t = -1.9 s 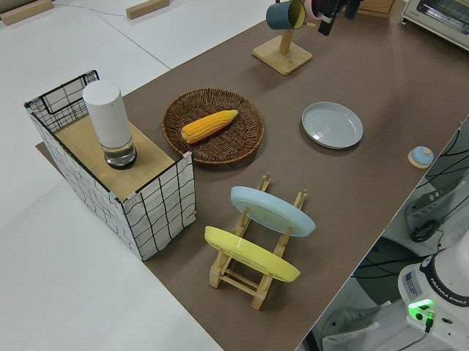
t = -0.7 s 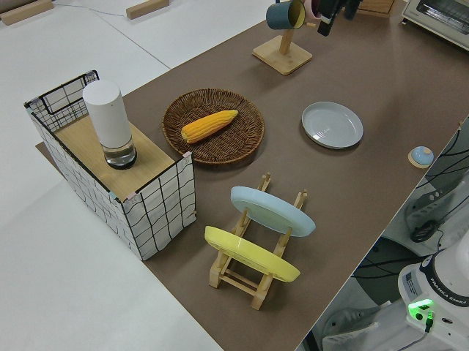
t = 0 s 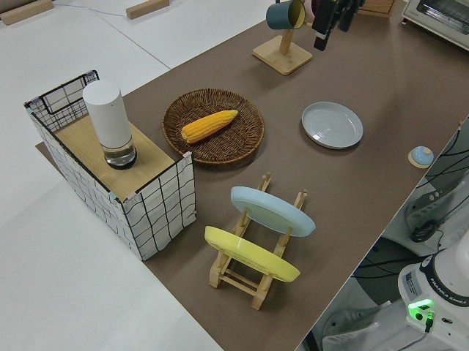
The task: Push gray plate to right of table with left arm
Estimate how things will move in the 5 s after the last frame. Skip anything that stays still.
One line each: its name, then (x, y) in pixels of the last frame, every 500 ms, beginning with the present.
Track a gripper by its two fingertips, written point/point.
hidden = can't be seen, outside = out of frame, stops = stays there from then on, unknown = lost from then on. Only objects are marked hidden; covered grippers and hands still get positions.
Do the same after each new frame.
black robot gripper: (320, 50)/(343, 31) (315, 53)/(338, 33) (313, 58)/(336, 39) (311, 68)/(335, 48) (308, 90)/(330, 71) (305, 112)/(325, 92) (304, 121)/(324, 101) (308, 133)/(327, 114) (312, 145)/(329, 127) (318, 154)/(332, 138) (326, 150)/(336, 140)

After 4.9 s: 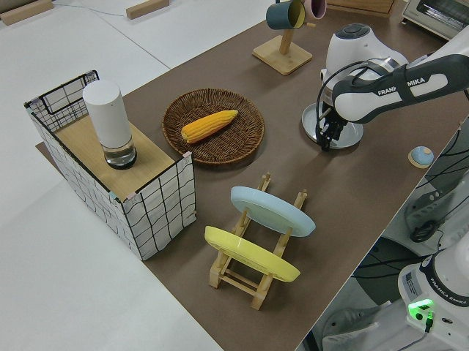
gray plate: (333, 125) (342, 124) (354, 118) (368, 106) (377, 97) (384, 92) (391, 87) (395, 83) (396, 81) stops
black robot gripper: (325, 151)/(336, 140) (330, 145)/(336, 139) (341, 136)/(343, 134) (357, 124)/(360, 122) (368, 114)/(370, 112) (376, 109)/(378, 107) (384, 104)/(386, 102) (381, 97)/(383, 95) (371, 90)/(374, 88) (362, 83)/(364, 81) (343, 74)/(352, 68)

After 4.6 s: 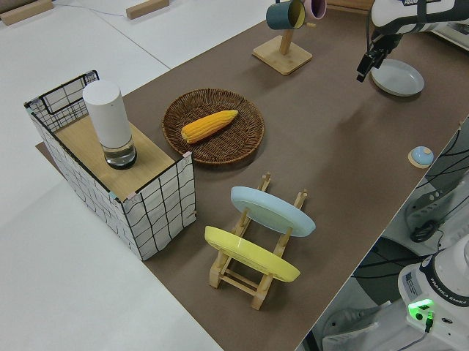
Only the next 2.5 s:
black robot gripper: (360, 81)/(362, 80) (339, 72)/(349, 65) (319, 63)/(336, 51) (311, 57)/(332, 42) (312, 52)/(333, 37) (314, 47)/(335, 33)

